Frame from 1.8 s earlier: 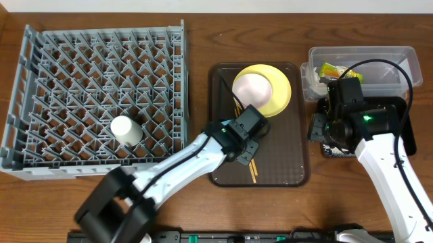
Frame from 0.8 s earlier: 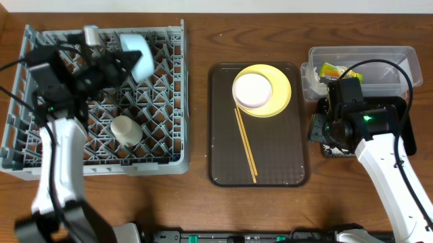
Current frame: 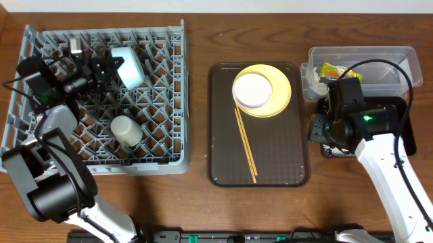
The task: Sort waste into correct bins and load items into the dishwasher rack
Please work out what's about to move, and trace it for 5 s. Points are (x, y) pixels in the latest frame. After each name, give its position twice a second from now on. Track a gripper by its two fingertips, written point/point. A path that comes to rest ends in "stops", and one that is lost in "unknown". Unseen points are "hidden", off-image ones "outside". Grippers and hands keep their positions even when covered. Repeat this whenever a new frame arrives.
light blue bowl: (129, 68) (128, 69) (130, 73) (128, 64) (131, 70) (127, 75) (123, 80) (123, 82) stops
robot's left gripper: (122, 56)/(122, 56) (121, 57)/(121, 57) (124, 61)/(124, 61) (122, 55)/(122, 55) (124, 58)/(123, 58) (118, 61)/(118, 61) (106, 67)/(105, 65) (104, 70)/(102, 64) (99, 68)/(99, 59) (100, 73)/(102, 64) (95, 76)/(101, 64)

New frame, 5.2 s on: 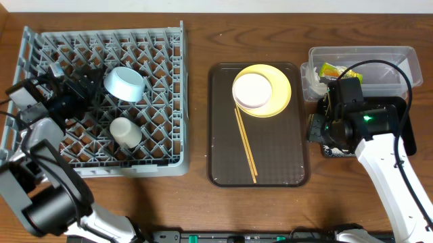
pink bowl: (252, 90) (252, 90) (252, 90) (252, 90) hidden (252, 90) (250, 90) (247, 90) (239, 79) (184, 42) (140, 26)
robot's left gripper: (91, 75)/(100, 64) (104, 86)/(124, 71) (191, 87)/(221, 97) (226, 67)/(257, 83) (263, 75)/(286, 92) (268, 90)/(283, 101) (271, 93)/(279, 99) (271, 96)/(272, 96) (271, 84)/(271, 84) (200, 31)/(201, 31) (141, 10)/(141, 10)
robot's right gripper: (309, 131)/(329, 136) (306, 130)/(332, 137) (324, 130)/(351, 141) (335, 131)/(366, 148) (335, 136)/(366, 152) stops

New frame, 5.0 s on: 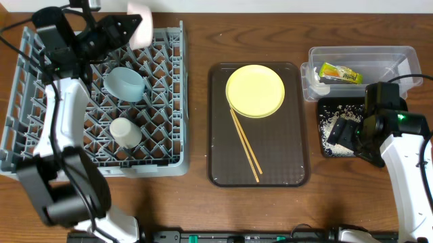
pink bowl: (140, 26) (136, 41) (129, 48) (128, 50) stops
yellow plate: (255, 91) (255, 91) (255, 91) (255, 91) (255, 91) (255, 91) (255, 91) (255, 91) (255, 91) (246, 98) (240, 79)
robot's left gripper: (141, 10)/(141, 10) (127, 23)/(127, 22) (116, 25)/(116, 23) (108, 35)/(108, 20) (78, 39)/(90, 22) (145, 52)/(172, 44) (239, 64)/(269, 81) (257, 92)/(280, 109) (263, 106)/(275, 116) (274, 115)/(276, 117) (280, 96)/(280, 97)

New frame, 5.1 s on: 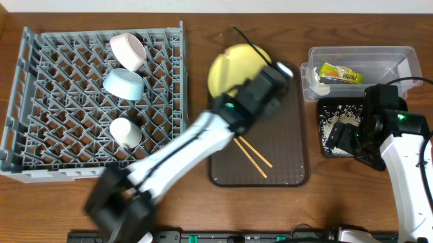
yellow plate: (239, 74) (178, 57) (161, 61) (159, 72) (158, 80) stops
robot's left gripper: (275, 84)/(276, 84) (196, 39)/(197, 39) (163, 41)/(163, 41) (154, 52)/(154, 52) (132, 58)/(146, 49) (149, 56)/(177, 55) (215, 111)/(246, 105) (230, 144)/(257, 133) (231, 154)/(256, 145) (236, 155)/(261, 147) (239, 156)/(258, 151)

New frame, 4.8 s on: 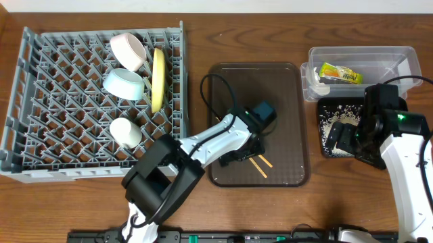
yellow plate: (158, 80) (158, 80) (158, 80) (158, 80) (158, 80) hidden (158, 80) (153, 77) (141, 76) (135, 77) (136, 77)
wooden chopstick: (241, 147) (233, 150) (234, 146) (222, 124) (196, 103) (168, 95) (172, 105) (177, 111) stops
robot's left gripper: (236, 157)/(261, 150) (243, 156)/(252, 153) (245, 152)/(246, 151) (233, 138)/(234, 138) (204, 107)/(205, 107) (174, 94)/(175, 94) (171, 95)/(181, 95) (173, 84)/(183, 84) (147, 80)/(158, 79) (197, 87)/(211, 88) (239, 117)/(254, 117)

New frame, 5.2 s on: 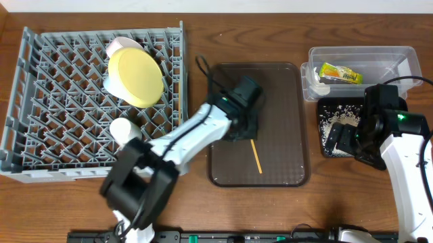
wooden chopstick: (251, 137) (251, 137) (250, 137) (247, 138) (244, 138) (219, 116) (184, 88) (171, 95) (178, 110) stops
robot's left gripper: (249, 128)/(263, 128) (255, 140)/(269, 141) (256, 143)/(267, 144) (252, 146)/(261, 148) (253, 147)/(255, 147) (236, 131)/(237, 131) (186, 93)/(187, 93) (175, 98)/(180, 98) (164, 91)/(186, 91) (141, 111)/(174, 106) (128, 134)/(164, 137)
robot's right gripper: (331, 145)/(365, 159) (330, 145)/(365, 159) (330, 145)/(364, 159) (330, 145)/(364, 159) (330, 145)/(364, 159) (330, 145)/(364, 159) (329, 145)/(364, 159) (329, 145)/(364, 159) (315, 114)/(347, 123) (298, 121)/(331, 121) (320, 135)/(359, 136)

